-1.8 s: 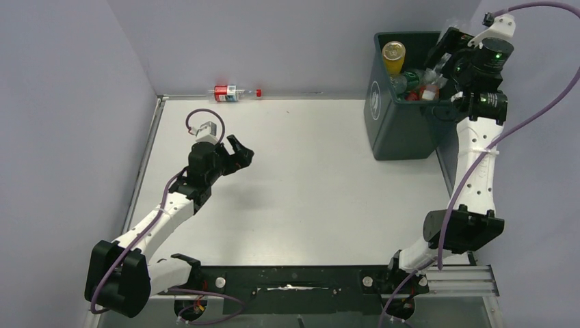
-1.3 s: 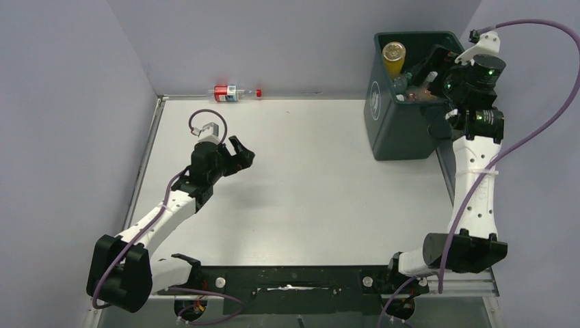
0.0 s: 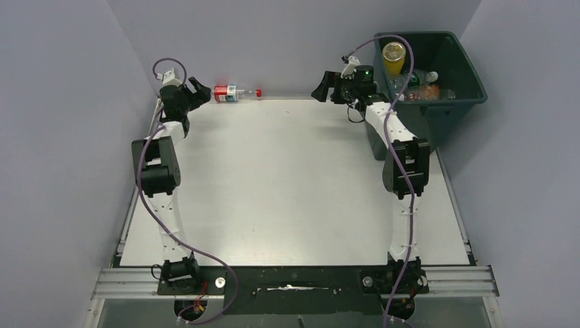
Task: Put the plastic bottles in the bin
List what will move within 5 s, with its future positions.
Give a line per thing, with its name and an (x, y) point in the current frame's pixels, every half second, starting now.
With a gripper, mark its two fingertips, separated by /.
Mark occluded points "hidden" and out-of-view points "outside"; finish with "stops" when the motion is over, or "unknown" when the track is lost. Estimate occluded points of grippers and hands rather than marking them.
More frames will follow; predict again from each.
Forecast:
plastic bottle with red label and red cap: (234, 93) (234, 93) (237, 93) (245, 93) (262, 93) (288, 98) (310, 108) (322, 115) (319, 117) (313, 130) (307, 156)
robot's left gripper: (194, 97)/(209, 89) (206, 101)/(221, 98) (201, 92)/(216, 91) (210, 91)/(224, 93) (237, 97)/(249, 102) (265, 99)/(274, 105) (295, 129)/(299, 136) (281, 120)/(284, 126) (280, 129)/(281, 132) (274, 138)/(276, 138) (266, 135)/(272, 134)
robot's right gripper: (312, 95)/(329, 95) (306, 103)/(321, 104) (298, 110)/(314, 111) (300, 111)/(315, 113) (315, 98)/(328, 102) (314, 95)/(327, 98) (318, 98)/(330, 100) (317, 106)/(328, 109) (311, 111)/(323, 115) (305, 128)/(317, 130) (298, 156)/(310, 156)

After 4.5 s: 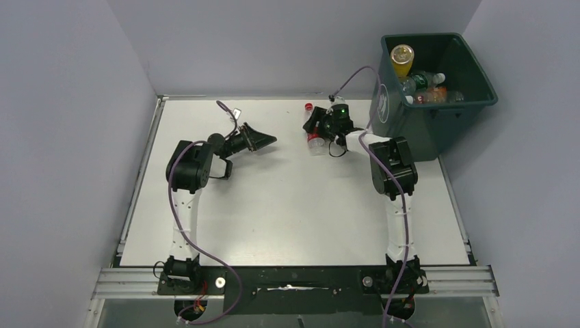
plastic bottle with red label and red cap: (313, 130) (306, 158) (303, 184) (305, 180) (309, 167) (327, 128) (377, 74) (421, 61) (427, 71) (432, 80) (437, 86)
robot's left gripper: (274, 138)/(276, 138) (266, 135)/(272, 134) (259, 138)/(274, 137) (256, 149)/(275, 150) (252, 142)/(274, 145) (251, 140)/(274, 143) (250, 138)/(273, 141) (247, 136)/(270, 139) (241, 140)/(264, 142) (232, 136)/(256, 138) (220, 148)/(243, 149)
robot's right gripper: (305, 128)/(317, 131) (298, 157)/(310, 157) (294, 182)/(307, 180) (297, 182)/(309, 179) (299, 178)/(313, 175) (315, 129)/(330, 127) (370, 66)/(388, 66) (414, 56)/(431, 60) (415, 56)/(440, 65) (420, 87)/(449, 95) (403, 153)/(430, 161)

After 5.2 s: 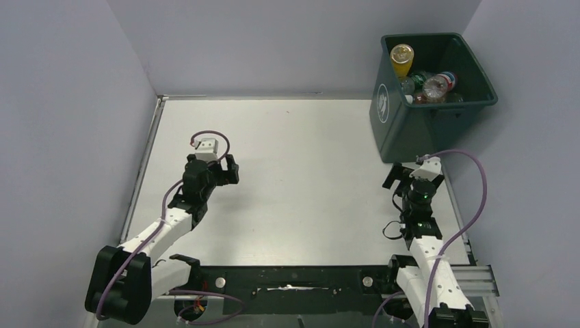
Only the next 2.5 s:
robot's left gripper: (214, 164)/(236, 165) (193, 167)/(214, 164) (182, 159)/(203, 155) (179, 162)/(201, 159) (182, 171)/(204, 167) (183, 172)/(205, 168)

